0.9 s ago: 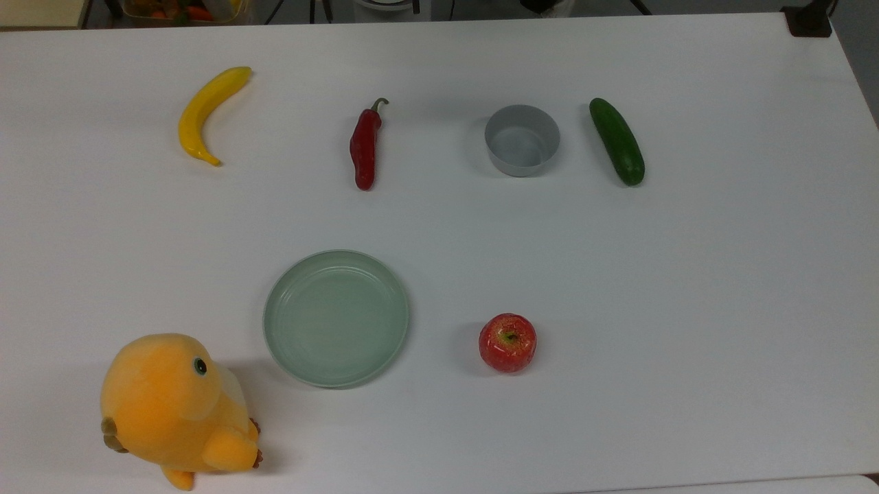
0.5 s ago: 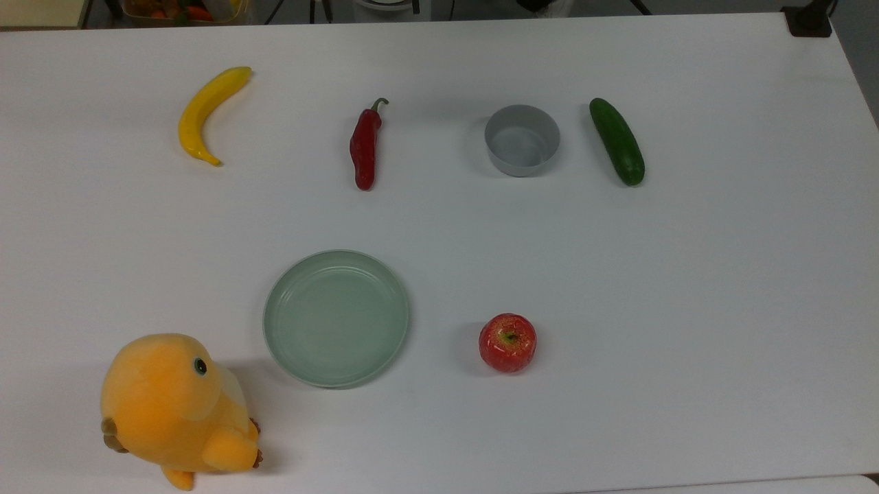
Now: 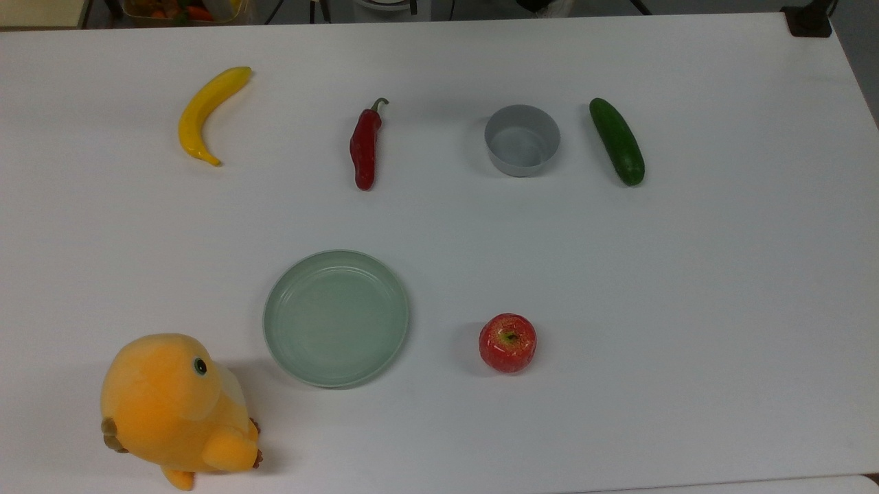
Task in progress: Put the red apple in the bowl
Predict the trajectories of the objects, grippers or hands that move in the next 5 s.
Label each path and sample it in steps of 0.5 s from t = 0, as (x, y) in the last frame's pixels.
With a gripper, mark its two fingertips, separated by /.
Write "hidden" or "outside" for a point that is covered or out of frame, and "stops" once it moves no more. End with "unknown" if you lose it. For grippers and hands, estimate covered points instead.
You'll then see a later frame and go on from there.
gripper: (308, 11)/(392, 2) (300, 11)/(385, 1) (303, 43)/(392, 30) (364, 151)/(450, 133) (423, 234)/(503, 216) (453, 281)/(525, 267) (457, 316)/(525, 305) (468, 333)/(534, 323) (474, 339)/(538, 330) (481, 345)/(535, 335) (482, 347)/(531, 337)

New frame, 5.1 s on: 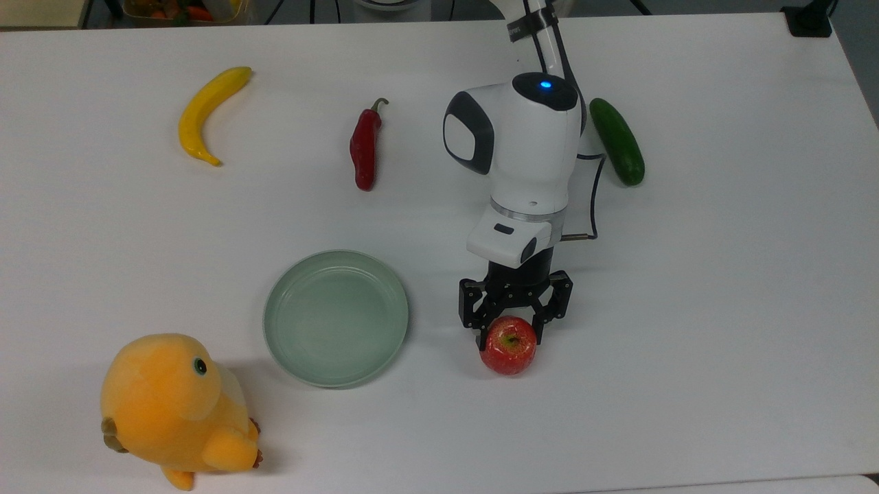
red apple: (508, 346) (501, 321) (478, 217) (456, 110) (443, 42) (463, 44) (498, 77) (520, 116) (519, 129) stops
gripper: (482, 347)/(531, 337) (477, 332)/(534, 324) (445, 218)/(513, 217) (422, 107)/(489, 108) (385, 21)/(444, 12) (418, 32)/(469, 15) (464, 72)/(510, 56) (482, 109)/(527, 94) (481, 121)/(524, 107) (475, 118)/(531, 102) (445, 37)/(517, 24)

